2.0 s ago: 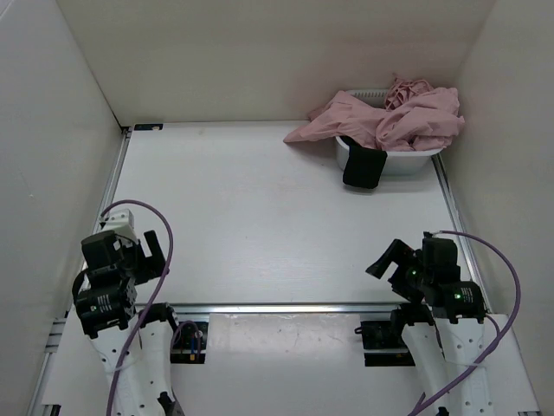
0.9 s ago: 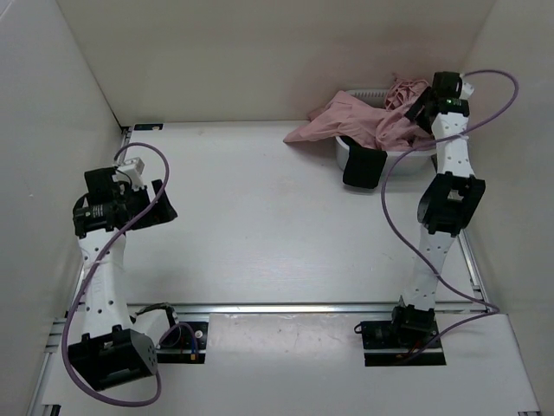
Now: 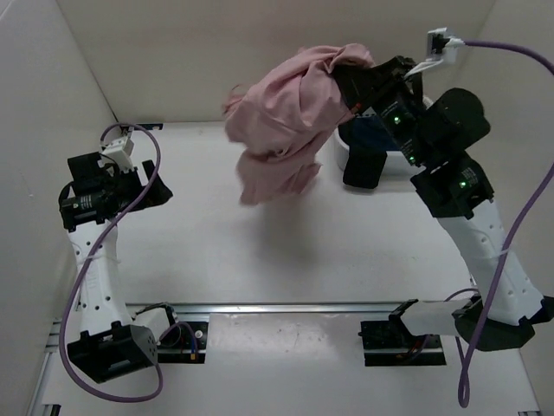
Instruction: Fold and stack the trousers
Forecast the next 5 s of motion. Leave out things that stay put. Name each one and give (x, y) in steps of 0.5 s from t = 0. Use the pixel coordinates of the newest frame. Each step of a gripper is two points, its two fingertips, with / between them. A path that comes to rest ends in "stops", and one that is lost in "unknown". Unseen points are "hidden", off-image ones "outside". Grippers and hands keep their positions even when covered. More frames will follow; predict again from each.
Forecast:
pink trousers: (288, 117) (245, 253) (243, 254) (240, 248) (251, 258) (268, 272) (277, 275) (275, 271) (263, 254) (291, 254) (295, 255)
robot's left gripper: (143, 198)/(170, 192) (153, 211)/(180, 205) (192, 240)/(216, 239) (213, 205)/(213, 205) (304, 233)/(304, 234) (299, 234)/(316, 263) (197, 264)/(219, 280) (219, 287)/(219, 287) (161, 158)/(161, 158) (185, 184)/(212, 189) (198, 259)/(222, 271)
robot's right gripper: (332, 68)/(333, 68) (326, 202)/(353, 211) (310, 198)/(336, 204) (321, 199)/(349, 206) (399, 185)/(429, 206) (384, 198)/(416, 214) (319, 228)/(348, 231) (333, 249)/(333, 249) (271, 178)/(271, 178) (411, 197)/(440, 222) (336, 205)/(369, 205)

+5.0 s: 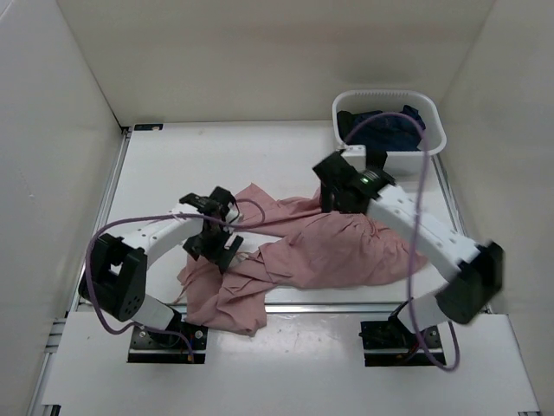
pink trousers: (295, 255) (295, 254) (295, 252) (297, 232) (306, 194) (334, 186) (342, 202) (334, 205) (333, 205) (322, 207) (307, 208)
robot's left gripper: (198, 259)/(222, 271) (187, 246)/(213, 256) (174, 243)/(200, 246) (191, 244)/(191, 244) (107, 164)/(107, 164) (143, 113)/(143, 113) (187, 166)/(212, 169) (223, 209)/(246, 219) (240, 204)/(240, 204) (205, 216)/(205, 216) (187, 193)/(191, 194)
robot's right gripper: (336, 205)/(369, 205) (335, 223)/(336, 223) (357, 204)/(357, 204) (394, 197)/(394, 197) (521, 179)/(521, 179) (471, 127)/(471, 127) (466, 142)/(499, 164) (367, 211)/(396, 221) (315, 227)/(343, 222) (291, 237)/(291, 237) (300, 193)/(303, 192)

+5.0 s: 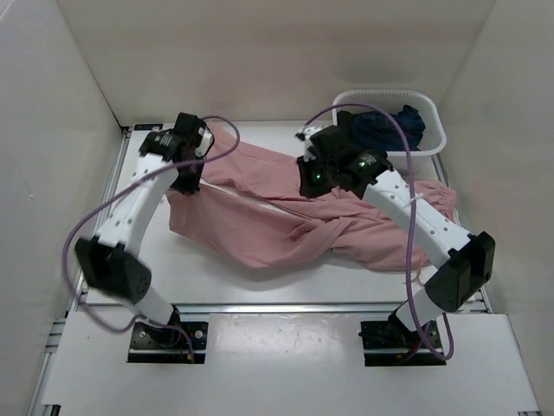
pink trousers: (307, 208) (304, 209) (304, 209) (306, 207) (297, 204) (289, 200) (289, 200) (290, 201) (292, 204) (296, 211) (292, 233)
robot's left gripper: (187, 193)/(191, 194) (164, 197)/(191, 197) (152, 256)/(179, 254) (171, 238)/(171, 238) (136, 177)/(136, 177) (157, 188)/(181, 184) (105, 197)/(129, 186) (141, 209)/(150, 204) (126, 237)/(126, 237) (108, 255)/(108, 255) (91, 283)/(113, 269)
robot's right gripper: (300, 193)/(303, 192) (308, 219)/(334, 212) (366, 217)/(398, 226) (416, 228)/(442, 250) (426, 230)/(450, 254) (421, 233)/(447, 253) (435, 259)/(455, 285) (418, 262)/(436, 286) (429, 262)/(429, 262) (445, 256)/(445, 256) (454, 282)/(454, 282)

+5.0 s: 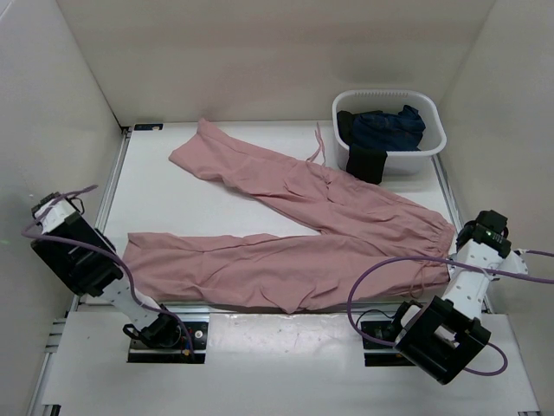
pink trousers: (292, 234) (292, 234) (290, 232) (287, 227) (287, 227) (287, 227) (287, 228) (280, 235) (276, 236) stops
robot's left gripper: (92, 280)/(113, 265) (122, 245)/(146, 233) (131, 225)/(131, 225) (111, 236)/(135, 222) (119, 273)/(145, 261) (137, 149)/(162, 142) (183, 164)/(205, 163) (158, 199)/(174, 197) (133, 133)/(158, 128) (155, 164)/(176, 159) (161, 168)/(161, 168)
robot's right gripper: (455, 283)/(455, 283) (452, 284)/(452, 284) (451, 285)/(451, 285) (452, 258)/(462, 285) (420, 267)/(420, 267) (431, 202)/(441, 215) (414, 210)/(424, 222) (412, 210)/(423, 221) (411, 191)/(422, 202) (405, 201)/(416, 210) (409, 204)/(409, 204)

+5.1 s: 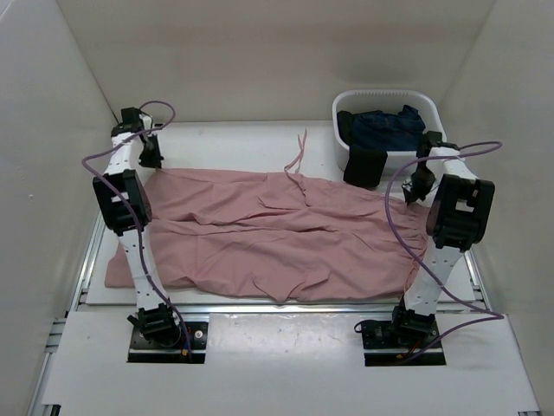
pink trousers: (274, 236) (264, 244) (261, 257) (262, 261) (271, 267) (274, 267) (277, 265) (280, 257) stops
robot's left gripper: (159, 167)/(159, 167) (109, 182)/(109, 182) (111, 237)/(111, 237) (101, 251)/(101, 251) (106, 288)/(107, 287) (85, 285)/(105, 268) (131, 284)/(145, 276) (135, 228)/(146, 224) (132, 226)/(147, 220) (140, 269)/(156, 263) (154, 261)/(169, 258)
robot's right gripper: (409, 203)/(409, 203) (428, 228)/(428, 228) (425, 248)/(425, 248) (433, 255)/(433, 255) (431, 281)/(431, 281) (439, 239)/(451, 258) (393, 260)/(393, 260) (401, 226)/(405, 229) (421, 230)/(439, 257) (415, 265)/(424, 279) (430, 260)/(430, 260)

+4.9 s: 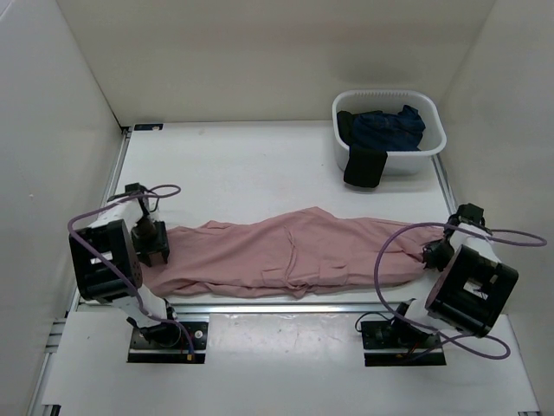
pink trousers: (280, 257) (253, 254) (245, 259) (245, 261) (245, 261) (245, 261) (245, 261) (245, 261) (245, 261) (249, 259) (284, 243)
robot's left gripper: (151, 265)/(166, 261) (159, 259)/(174, 257) (159, 258)/(174, 257) (158, 258)/(174, 257) (158, 258)/(174, 257) (158, 258)/(175, 257) (158, 258)/(175, 257) (158, 258)/(175, 257) (157, 258)/(175, 257) (157, 256)/(175, 255) (152, 212)/(175, 209)
robot's right gripper: (426, 265)/(426, 265) (340, 203)/(340, 203) (284, 247)/(284, 247) (259, 254)/(285, 240) (259, 267)/(272, 255) (266, 256)/(266, 256) (259, 250)/(259, 250) (254, 277)/(269, 259) (323, 241)/(352, 246) (321, 262)/(339, 268) (374, 231)/(374, 231)

